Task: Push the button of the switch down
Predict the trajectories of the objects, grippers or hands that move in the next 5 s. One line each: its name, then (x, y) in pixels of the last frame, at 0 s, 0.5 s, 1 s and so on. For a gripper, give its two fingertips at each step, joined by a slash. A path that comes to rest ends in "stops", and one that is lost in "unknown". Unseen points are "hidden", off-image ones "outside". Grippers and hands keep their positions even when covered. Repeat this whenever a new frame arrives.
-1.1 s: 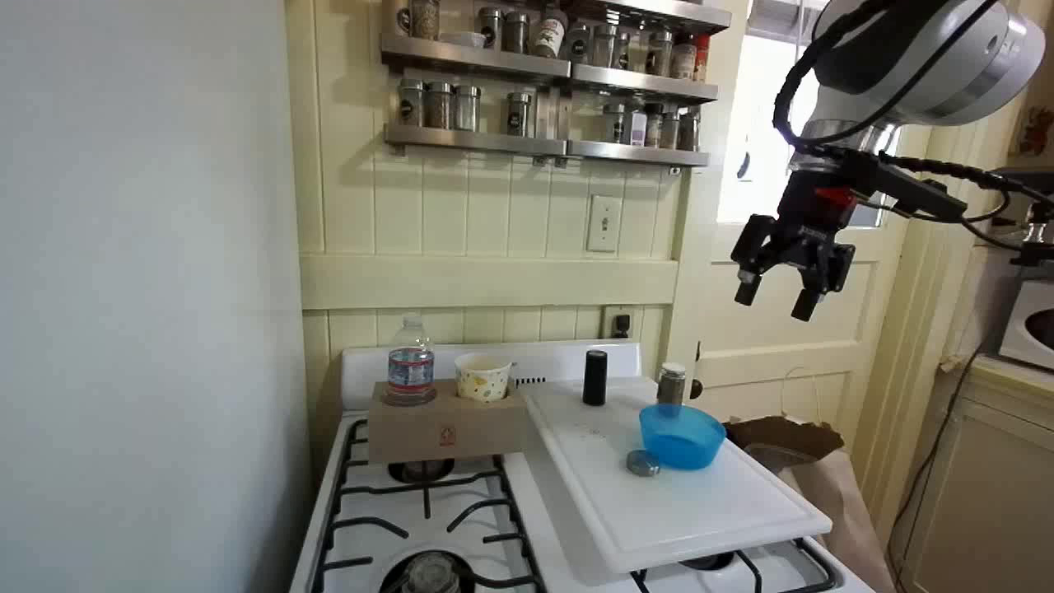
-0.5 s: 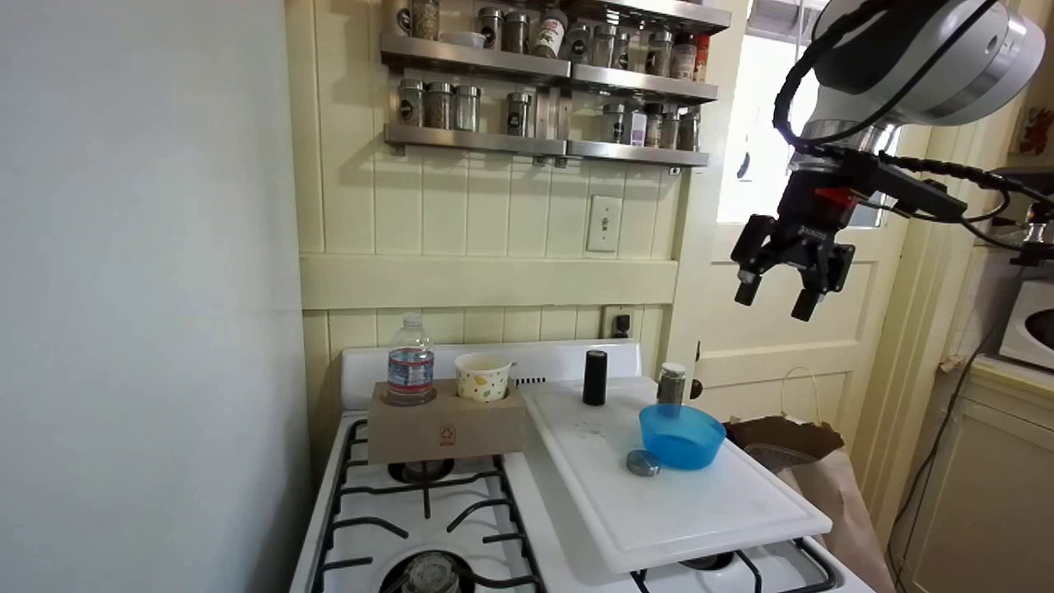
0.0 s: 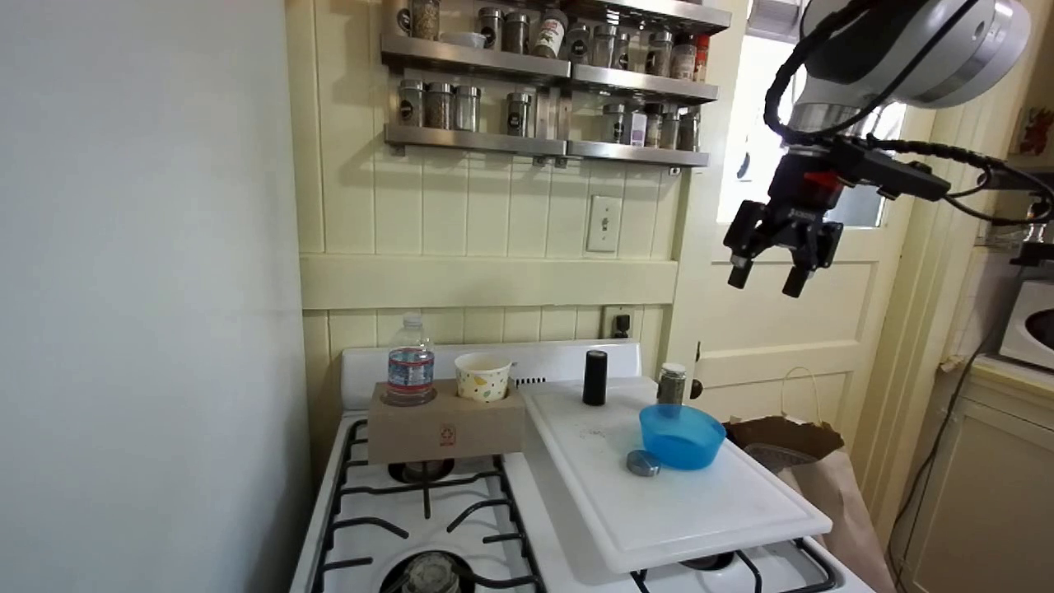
gripper: (788, 296)/(738, 289) (730, 242)/(697, 247) (666, 213)/(658, 216) (666, 205)/(666, 205) (654, 207)/(653, 207) (627, 204)/(626, 205) (621, 200)/(620, 201) (616, 206)/(616, 206) (610, 210)/(610, 210) (609, 221)/(609, 221) (608, 238)/(608, 238)

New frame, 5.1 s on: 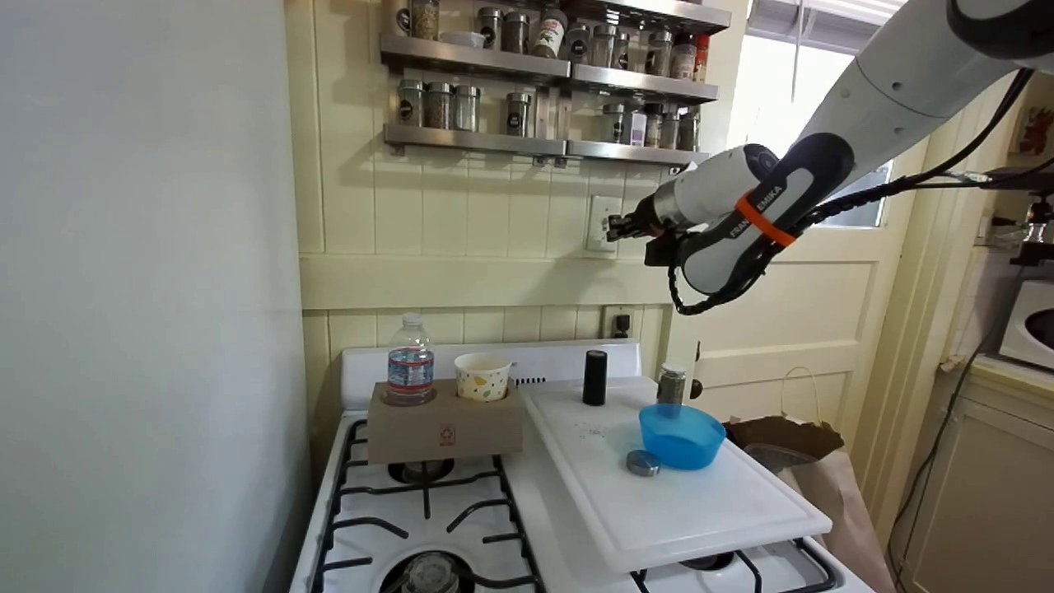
gripper: (608, 238)/(608, 238) (609, 220)/(608, 220) (609, 204)/(609, 204) (614, 207)/(614, 207) (613, 208)/(613, 208) (615, 213)/(615, 213) (609, 215)/(609, 215) (605, 213)/(604, 213) (605, 219)/(605, 219) (606, 225)/(605, 225) (575, 240)/(575, 240)

